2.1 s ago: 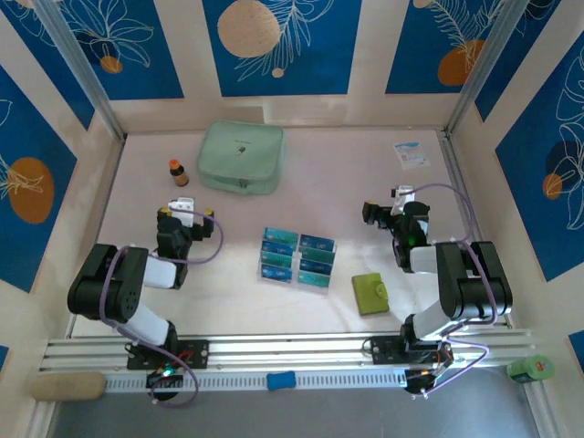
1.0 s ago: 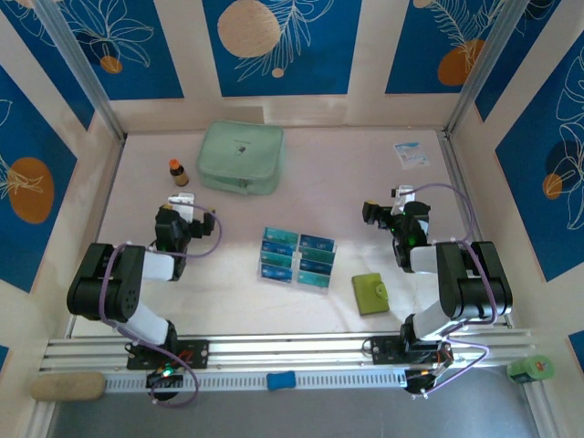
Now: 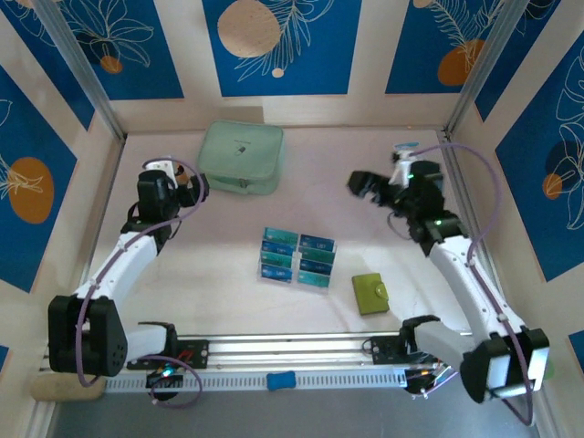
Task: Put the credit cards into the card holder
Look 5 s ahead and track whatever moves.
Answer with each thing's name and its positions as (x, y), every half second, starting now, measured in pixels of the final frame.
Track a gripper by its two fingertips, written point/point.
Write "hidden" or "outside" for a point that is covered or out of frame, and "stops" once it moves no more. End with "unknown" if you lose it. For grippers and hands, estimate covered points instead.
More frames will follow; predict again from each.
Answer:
clear card stand with blue and teal cards: (297, 258) (297, 256) (297, 254) (301, 241) (314, 220) (322, 208) stops
robot's left gripper: (168, 186)/(200, 179) (181, 207)/(210, 198) (182, 209)/(211, 200) (182, 209)/(212, 200) (181, 207)/(211, 198) (187, 209)/(215, 199) (206, 213)/(233, 205) (219, 215)/(247, 211) (223, 217)/(251, 213) stops
robot's right gripper: (354, 176)/(380, 183) (272, 296)/(297, 282) (265, 305)/(290, 290) (265, 279)/(291, 269) (277, 245)/(304, 240) (284, 226)/(311, 223) (305, 235)/(333, 236) (378, 282)/(399, 301) (378, 287)/(399, 309) (364, 284)/(383, 306) (363, 279)/(383, 301)

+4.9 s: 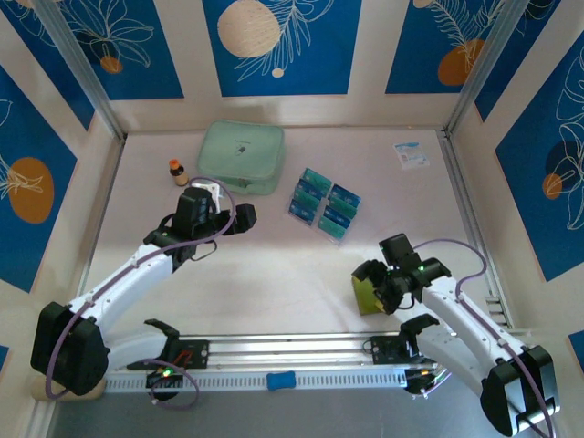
olive green card holder: (370, 293) (370, 293) (366, 290) (351, 278) (347, 276) (347, 276) (337, 272) (321, 266) (291, 218) (276, 197) (269, 195)
robot's left gripper: (224, 216)/(252, 212) (224, 213)/(253, 210) (223, 210)/(252, 206) (223, 209)/(252, 206) (224, 209)/(253, 206) (228, 209)/(257, 207) (228, 209)/(257, 207) (212, 209)/(241, 201) (239, 206)/(261, 194) (250, 201)/(260, 184) (254, 191)/(259, 176)
robot's right gripper: (359, 279)/(378, 301) (378, 283)/(397, 308) (369, 280)/(387, 305) (347, 272)/(365, 293) (350, 281)/(364, 296) (356, 283)/(363, 291) (359, 289)/(359, 289) (338, 275)/(338, 275) (300, 213)/(300, 214) (290, 197)/(290, 197) (282, 200)/(282, 200)

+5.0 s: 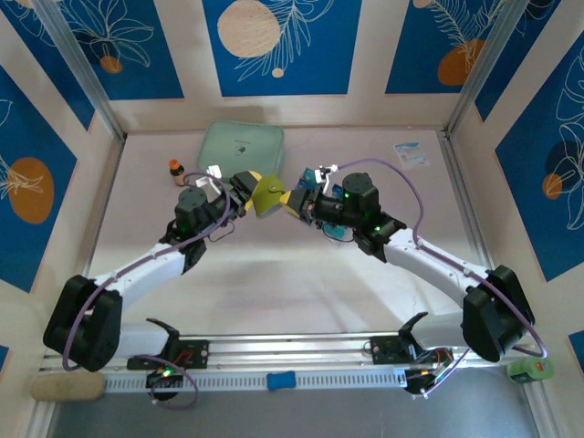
olive green card holder: (269, 195) (268, 192) (267, 195) (265, 206) (263, 213) (261, 216) (263, 211) (264, 209) (263, 210) (261, 214) (259, 216)
robot's left gripper: (254, 191)/(259, 177) (256, 188)/(258, 178) (257, 181)/(258, 180) (258, 194)/(260, 192) (257, 201)/(258, 200) stops
robot's right gripper: (282, 200)/(282, 200) (281, 198)/(282, 199) (283, 204)/(283, 204) (299, 223)/(315, 230) (266, 214)/(285, 214) (272, 216)/(281, 216) (308, 235)/(308, 235) (309, 229)/(316, 230) (268, 210)/(281, 210) (272, 213)/(278, 213) (273, 216)/(273, 216)

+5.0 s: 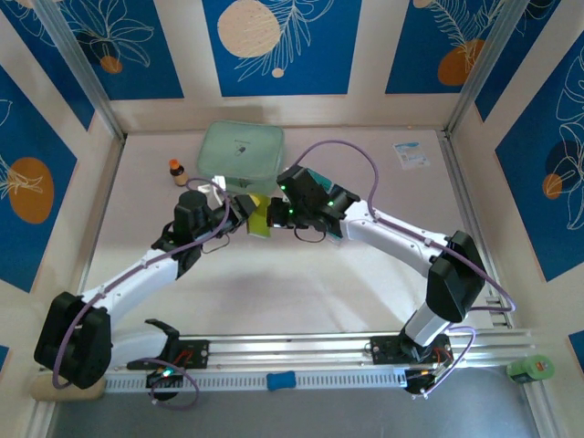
olive green card holder: (259, 216) (263, 206) (266, 195) (270, 186) (271, 182) (271, 179) (271, 176) (270, 175) (270, 176) (271, 186) (275, 206)
robot's left gripper: (256, 202)/(257, 201) (258, 197)/(259, 195) (260, 186)/(261, 184) (261, 175)/(261, 173) (261, 171)/(260, 169) (261, 169)/(260, 167) (260, 165)/(259, 163) (260, 165)/(259, 163) (260, 164)/(259, 162) (262, 177)/(260, 169) (257, 194)/(256, 182)
robot's right gripper: (273, 216)/(273, 216) (321, 250)/(322, 250) (306, 213)/(324, 220) (281, 183)/(297, 190) (292, 187)/(299, 193) (290, 186)/(295, 193) (288, 179)/(291, 186) (286, 179)/(287, 183) (284, 179)/(284, 179) (285, 187)/(285, 187) (290, 204)/(290, 205)

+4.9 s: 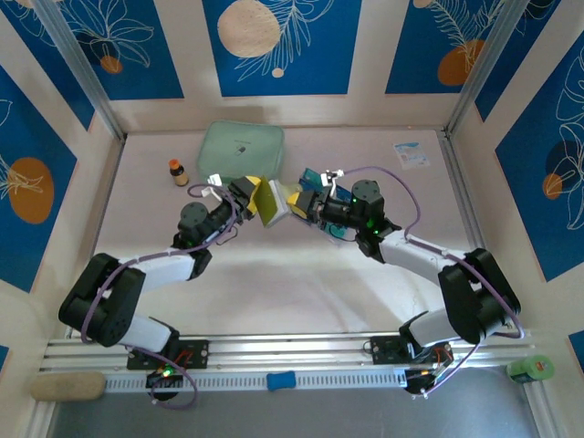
olive green card holder: (276, 201) (274, 226) (277, 246) (285, 256) (294, 266) (295, 265) (295, 265) (294, 265) (294, 265) (290, 265) (285, 267)
robot's left gripper: (259, 192)/(257, 180) (250, 201)/(252, 189) (244, 215)/(255, 206) (240, 237)/(257, 232) (236, 243)/(254, 239) (259, 230)/(278, 229) (268, 234)/(288, 236) (270, 241)/(290, 244) (274, 246)/(296, 254) (257, 252)/(279, 262) (248, 254)/(270, 266)
robot's right gripper: (289, 200)/(289, 200) (289, 222)/(289, 222) (295, 246)/(295, 246) (299, 260)/(299, 260) (309, 270)/(309, 270) (309, 268)/(309, 268) (308, 262)/(308, 263) (308, 262)/(308, 263) (308, 262)/(308, 263) (313, 266)/(313, 266) (313, 266)/(320, 271)

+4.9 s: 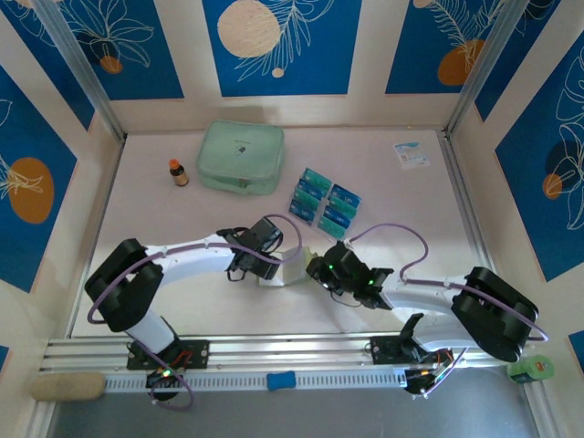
robot's left gripper: (248, 256)/(270, 267) (249, 254)/(270, 265) (249, 254)/(271, 264) (248, 255)/(269, 265) (251, 252)/(273, 261) (284, 236)/(306, 238) (290, 253)/(308, 248) (276, 260)/(296, 259) (271, 264)/(291, 268) (266, 266)/(287, 271) (266, 266)/(287, 272)
robot's right gripper: (311, 266)/(318, 271) (322, 262)/(324, 263) (292, 252)/(292, 253) (305, 268)/(305, 268) (304, 267)/(304, 267) (304, 267)/(304, 267) (304, 267)/(304, 268) (305, 267)/(305, 267) (304, 254)/(305, 254) (303, 258)/(304, 258) (295, 259)/(296, 259)

